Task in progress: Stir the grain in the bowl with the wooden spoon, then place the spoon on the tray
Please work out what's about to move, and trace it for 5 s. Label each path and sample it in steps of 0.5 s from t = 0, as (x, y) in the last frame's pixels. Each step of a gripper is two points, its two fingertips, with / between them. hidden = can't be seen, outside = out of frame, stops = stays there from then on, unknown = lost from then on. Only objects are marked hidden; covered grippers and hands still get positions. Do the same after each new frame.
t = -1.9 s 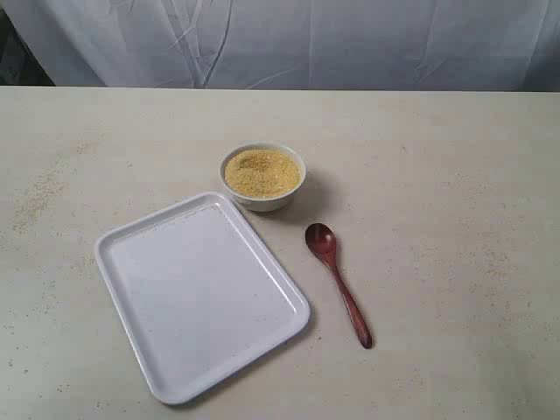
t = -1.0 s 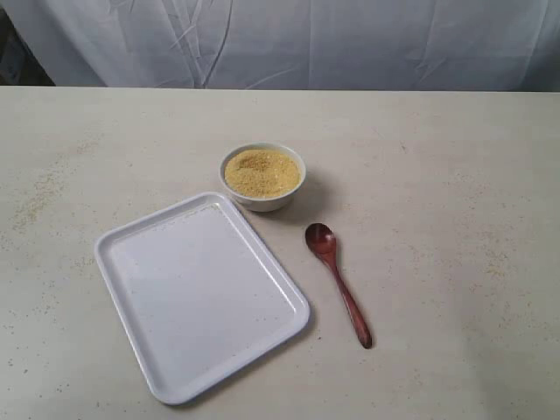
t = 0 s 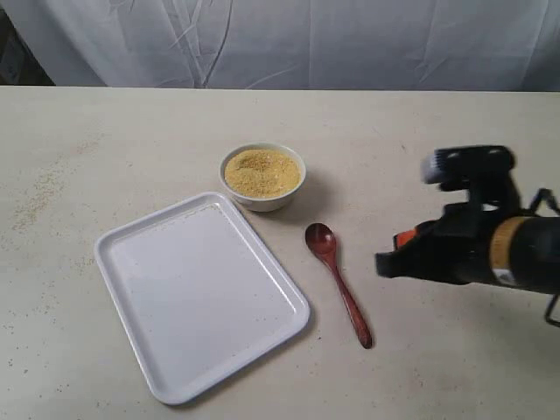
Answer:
wooden spoon: (339, 283) (349, 281) (379, 246) (328, 150) (304, 166) hidden hidden hidden hidden hidden hidden
robot's right gripper: (399, 242)/(399, 242) (324, 275)/(367, 258) (418, 225)/(429, 219) (325, 161)/(332, 153) (314, 180)/(316, 170) (313, 189)/(315, 179) (301, 198)/(302, 188) (319, 156)/(320, 145) (319, 174)/(320, 164) (305, 178)/(305, 168) (300, 184)/(301, 174)

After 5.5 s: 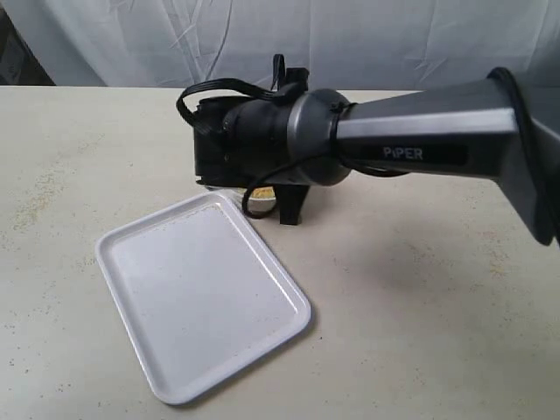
wooden spoon: hidden hidden (308, 170) hidden hidden hidden (244, 154) (212, 232) (190, 294) (190, 301) (190, 301)
robot's right gripper: (314, 158)/(314, 148) (322, 167)/(323, 157) (315, 188)/(315, 178) (309, 168)/(309, 157) (331, 146)/(331, 135) (321, 154)/(321, 143) (315, 148)/(317, 136) (207, 258)/(216, 249) (184, 316)/(198, 307) (155, 226)/(182, 205) (371, 246)/(377, 237)

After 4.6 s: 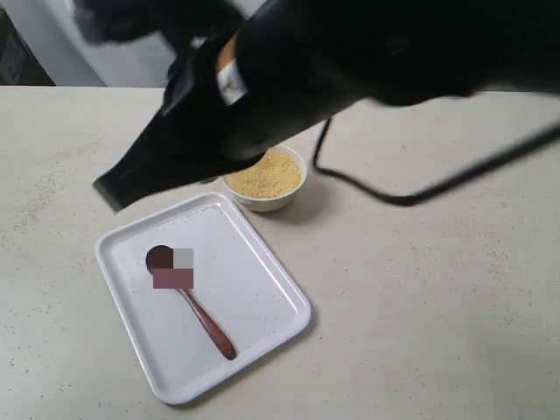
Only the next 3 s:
robot's right gripper: (171, 162)/(179, 156) (409, 321)/(414, 312) outside outside stops

